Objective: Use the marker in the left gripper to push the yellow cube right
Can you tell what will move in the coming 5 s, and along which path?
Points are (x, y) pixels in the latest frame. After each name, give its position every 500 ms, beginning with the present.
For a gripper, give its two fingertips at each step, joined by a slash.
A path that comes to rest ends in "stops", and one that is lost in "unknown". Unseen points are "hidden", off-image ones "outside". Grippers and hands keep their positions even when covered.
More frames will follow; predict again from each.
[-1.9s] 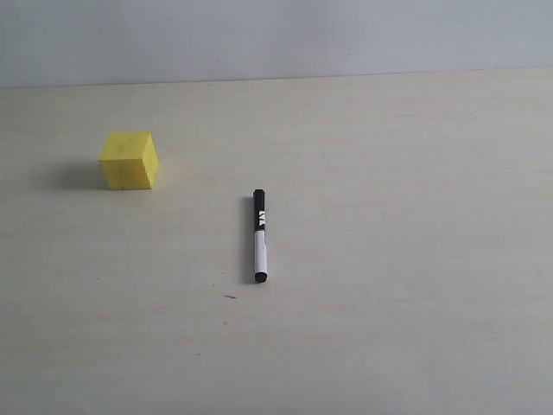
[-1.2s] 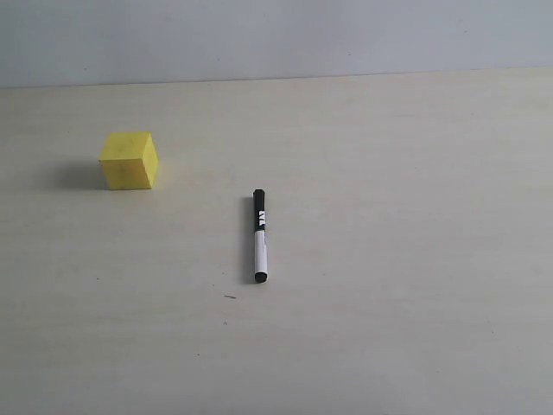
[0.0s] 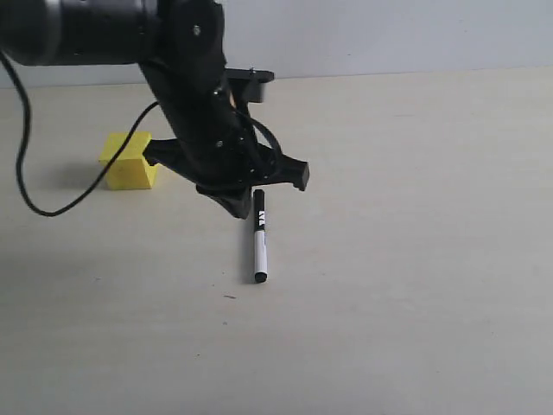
black and white marker: (260, 236) (260, 236) (260, 236) (261, 235) (233, 161) hidden hidden (45, 172) (62, 168) (89, 161) (143, 158)
yellow cube: (129, 161) (129, 161) (129, 161) (129, 161) (129, 161) (129, 161) (129, 161) (129, 161) (158, 160) (206, 158) (242, 160)
robot's left gripper: (242, 213)/(242, 213) (245, 234)/(265, 236) (245, 247)/(266, 249) (250, 250)/(265, 251) (219, 160)/(234, 165) outside (4, 118)/(7, 131) (4, 156)/(2, 169) (40, 162)/(38, 174) (79, 156)/(77, 168) (152, 153)/(148, 165)

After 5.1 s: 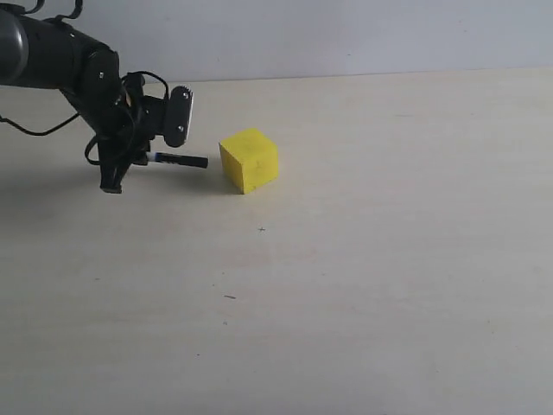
black and white marker: (156, 157) (171, 156) (191, 144) (206, 137) (204, 158) (195, 160) (185, 157) (245, 160) (241, 154) (257, 171) (305, 169)
yellow cube: (249, 161) (251, 161) (272, 159) (282, 157) (282, 157) (285, 158) (289, 158) (325, 156) (328, 157) (351, 163) (381, 162)
robot's left gripper: (144, 151)/(141, 163) (162, 151)/(159, 163) (164, 148)/(163, 161) (186, 135)/(187, 147) (187, 155)/(186, 168) (199, 169)/(198, 182) (171, 155)/(173, 168) (228, 156)/(229, 169) (228, 151)/(229, 163) (244, 168)/(244, 181) (288, 167)/(289, 180)

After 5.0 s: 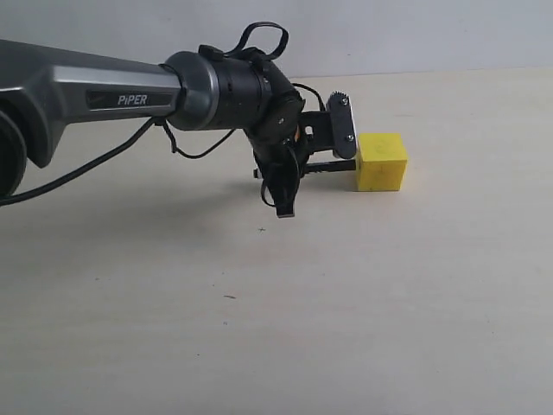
black and white marker: (305, 169) (322, 171) (307, 170) (302, 164) (243, 217) (222, 240) (184, 176) (219, 197) (267, 217) (262, 223) (261, 225)
yellow cube: (381, 162) (392, 162) (395, 162) stops
robot's left gripper: (288, 167)/(289, 180) (305, 167)/(307, 181) (303, 160)/(305, 173) (290, 168)/(293, 181) (217, 209)/(226, 221) (212, 254)/(224, 264) (175, 197)/(191, 198) (213, 213)/(229, 211) (262, 234)/(277, 231) (255, 239)/(269, 237) (236, 242)/(285, 235)

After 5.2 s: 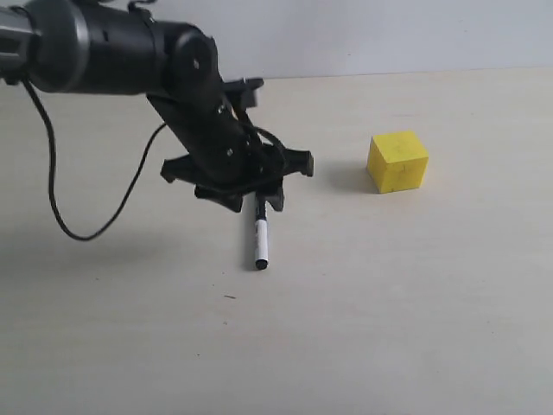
robot's left gripper: (240, 210)/(282, 209) (177, 198)/(177, 198) (118, 229)/(119, 229) outside outside outside outside stops

